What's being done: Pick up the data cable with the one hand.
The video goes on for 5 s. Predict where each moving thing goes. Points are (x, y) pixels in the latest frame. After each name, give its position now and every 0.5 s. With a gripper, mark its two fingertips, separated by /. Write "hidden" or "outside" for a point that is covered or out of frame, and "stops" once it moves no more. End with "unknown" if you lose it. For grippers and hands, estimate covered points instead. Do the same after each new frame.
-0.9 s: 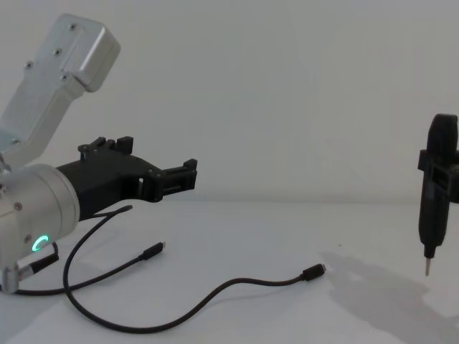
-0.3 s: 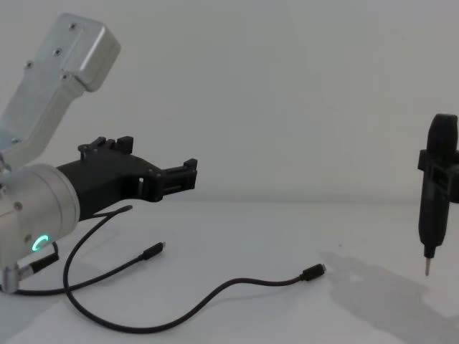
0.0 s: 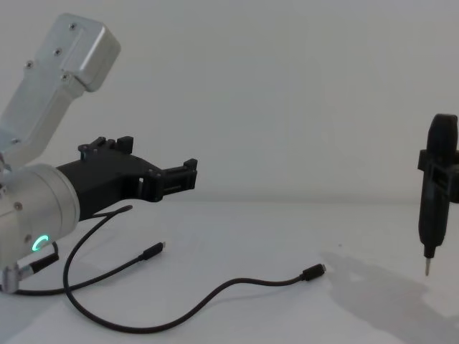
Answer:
black voltage tester pen: (437, 186) (437, 186) (437, 186) (417, 166) (389, 154) (370, 154) (359, 158) (346, 161) (337, 171) (335, 179) (336, 188)
left gripper: (192, 174)/(127, 149) (193, 174)/(128, 149) (214, 166)/(151, 141) (243, 175)/(183, 156) (260, 200)/(203, 184) (266, 228)/(211, 208) (268, 251)/(216, 221) (269, 277)/(219, 242) (263, 295)/(214, 257) (255, 295)/(216, 264) (245, 291)/(221, 271)
right gripper: (422, 161)/(440, 159) (422, 161)/(440, 159) (422, 161)/(440, 159) (403, 141)/(422, 140) (377, 130)/(395, 129) (358, 130)/(376, 130) (347, 135)/(364, 134) (335, 137)/(352, 136) (326, 148)/(343, 148) (323, 157)/(341, 156) (326, 166)/(343, 166)

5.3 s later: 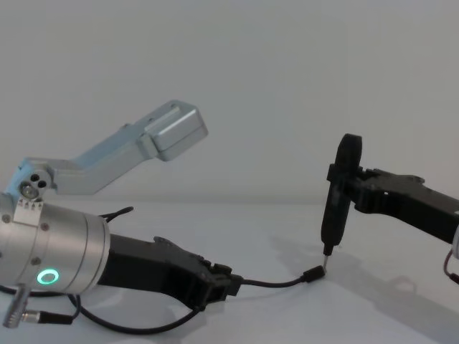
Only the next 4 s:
black voltage tester pen: (341, 195) (344, 176) (347, 157) (346, 150) (340, 164) (335, 179) (333, 187) (333, 191) (333, 192)
right gripper: (331, 173)/(349, 173) (335, 153)/(352, 153) (338, 134)/(355, 134) (337, 128)/(354, 128) (329, 142)/(347, 141) (325, 157)/(342, 156) (323, 165)/(341, 164) (323, 169)/(340, 169) (323, 171)/(340, 170)

